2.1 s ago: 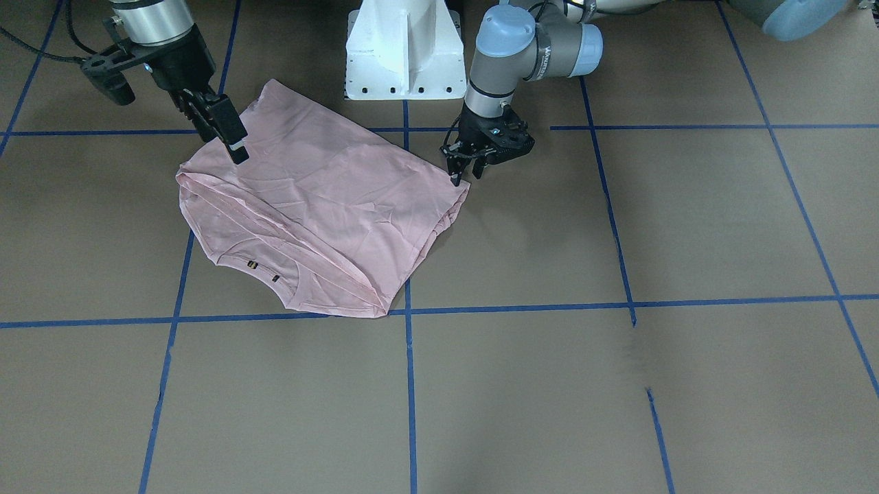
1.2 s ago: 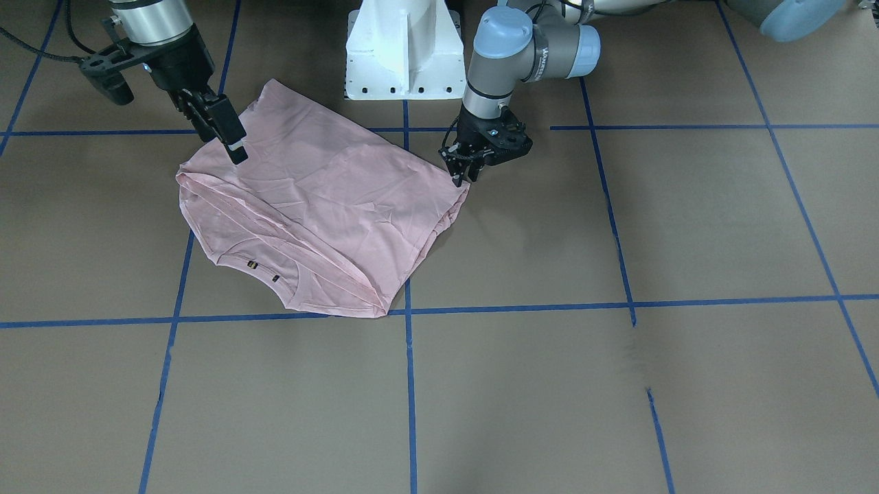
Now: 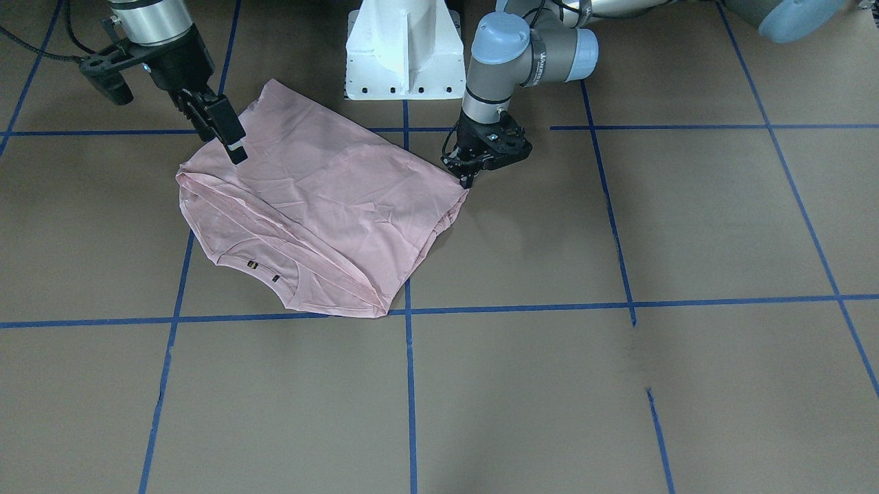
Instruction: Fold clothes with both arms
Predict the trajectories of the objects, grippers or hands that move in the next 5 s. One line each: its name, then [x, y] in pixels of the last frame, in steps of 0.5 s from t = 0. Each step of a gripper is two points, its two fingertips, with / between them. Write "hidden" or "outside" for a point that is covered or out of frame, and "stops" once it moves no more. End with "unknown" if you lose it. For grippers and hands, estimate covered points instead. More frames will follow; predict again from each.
pink T-shirt: [319, 204] [354, 228] [390, 252] [419, 273] [425, 287] stops
robot's left gripper: [465, 188]/[465, 188] [498, 211]/[497, 212] [546, 294]/[546, 294] [541, 381]/[541, 381] [528, 405]/[527, 405] [542, 393]/[528, 394] [558, 369]/[537, 371] stops
robot's right gripper: [241, 161]/[212, 141] [241, 161]/[212, 141] [242, 163]/[212, 143] [262, 163]/[231, 144] [294, 162]/[261, 146] [357, 178]/[314, 167] [389, 175]/[343, 178] [396, 172]/[353, 182] [385, 176]/[343, 185] [346, 181]/[303, 190] [335, 172]/[289, 180]

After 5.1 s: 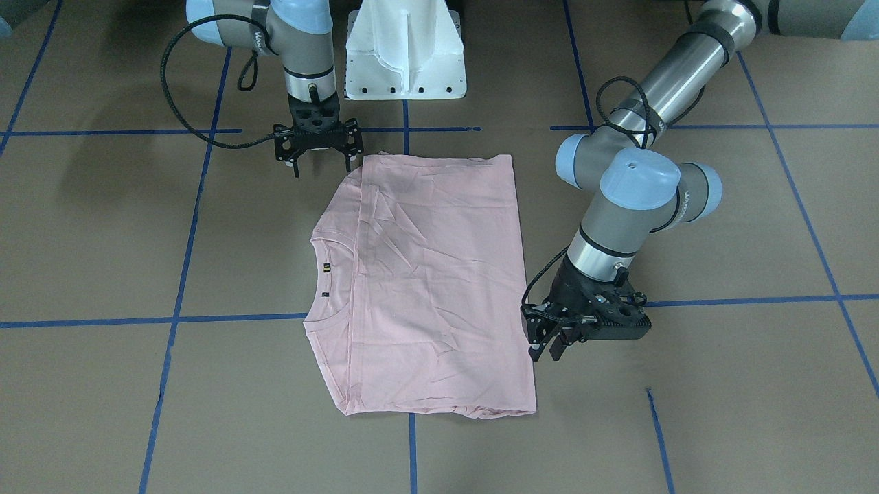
pink T-shirt: [427, 290] [427, 290] [427, 290] [427, 290] [427, 289] [425, 286] [423, 281] [422, 276] [422, 276] [422, 276] [418, 267]
robot's left gripper: [552, 360]/[532, 360] [568, 348]/[550, 348] [571, 345]/[553, 345] [569, 343]/[551, 343] [569, 343]/[551, 343] [567, 340]/[549, 341] [531, 243]/[515, 245] [504, 175]/[489, 179] [507, 158]/[492, 164] [505, 154]/[491, 160] [495, 153]/[493, 154]
robot's right gripper: [346, 170]/[300, 175] [379, 157]/[340, 148] [376, 167]/[349, 154] [381, 179]/[357, 167] [373, 178]/[363, 173] [363, 174]/[363, 173] [364, 157]/[363, 157] [358, 152]/[358, 152] stops

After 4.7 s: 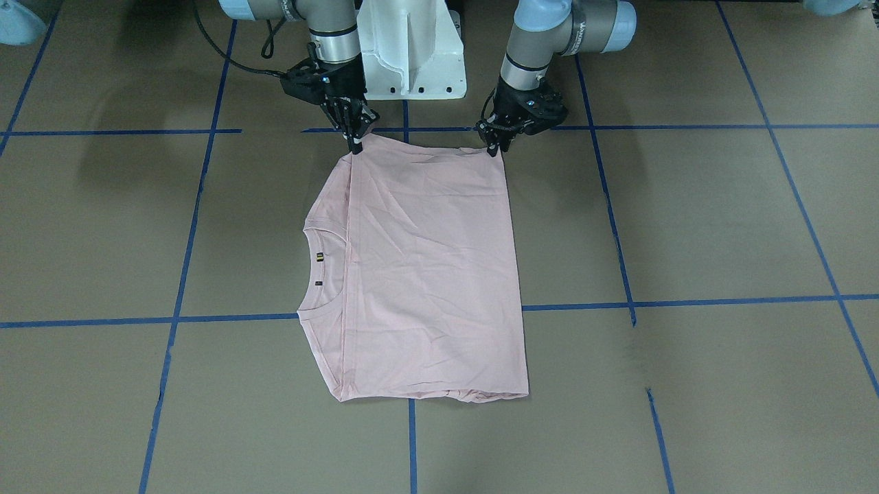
pink T-shirt: [422, 276] [416, 260] [410, 244] [407, 247] [407, 268] [408, 284] stops
robot's left gripper: [502, 152]/[490, 157] [490, 149]/[490, 150] [480, 107]/[480, 108] [488, 151]/[488, 151] [507, 228]/[507, 228] [510, 276]/[510, 277] [516, 309]/[515, 309] [551, 373]/[537, 377] [530, 341]/[516, 343] [466, 273]/[466, 273] [447, 281]/[447, 281]
robot's right gripper: [357, 153]/[357, 153] [357, 151]/[357, 151] [341, 127]/[340, 127] [340, 165]/[340, 165] [341, 228]/[341, 228] [347, 261]/[347, 261] [349, 301]/[348, 300] [352, 391]/[327, 368] [361, 350]/[322, 325] [370, 302]/[330, 284] [352, 285]/[311, 268]

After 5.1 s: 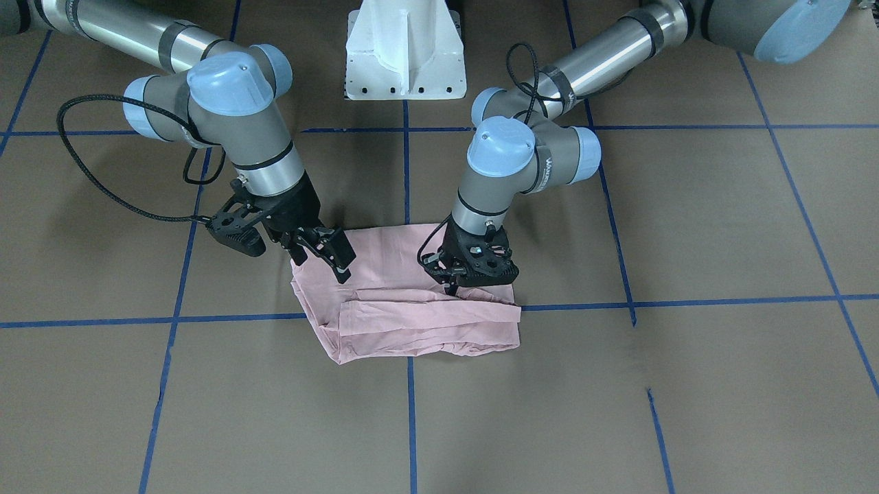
robot's left gripper: [448, 294]/[448, 294] [476, 354]/[475, 354] [501, 395]/[500, 395] [559, 383]/[559, 383] [571, 367]/[571, 367] [569, 363]/[568, 363] [574, 363]/[574, 363] [582, 358]/[582, 358] [512, 310]/[511, 310] [454, 274]/[453, 274] [448, 313]/[448, 313]
robot's right gripper: [345, 280]/[305, 264] [332, 277]/[293, 261] [349, 260]/[310, 246] [395, 243]/[360, 231] [400, 269]/[398, 269] [398, 290]/[398, 290] [389, 327]/[389, 327] [374, 374]/[374, 374] [327, 416]/[327, 416] [220, 406]/[213, 403] [183, 382]/[140, 362]

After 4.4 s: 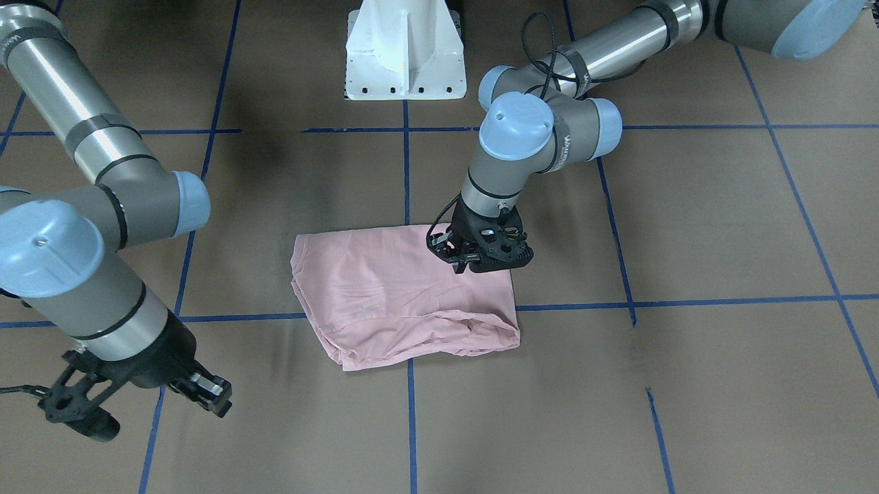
robot's left gripper: [457, 272]/[456, 272] [446, 307]/[445, 307] [491, 382]/[490, 382] [588, 420]/[588, 420] [747, 362]/[745, 362] outside outside outside outside outside outside
robot's right gripper: [226, 410]/[223, 408] [185, 384]/[144, 364] [172, 369]/[130, 350] [132, 371]/[89, 352] outside outside outside outside outside outside outside

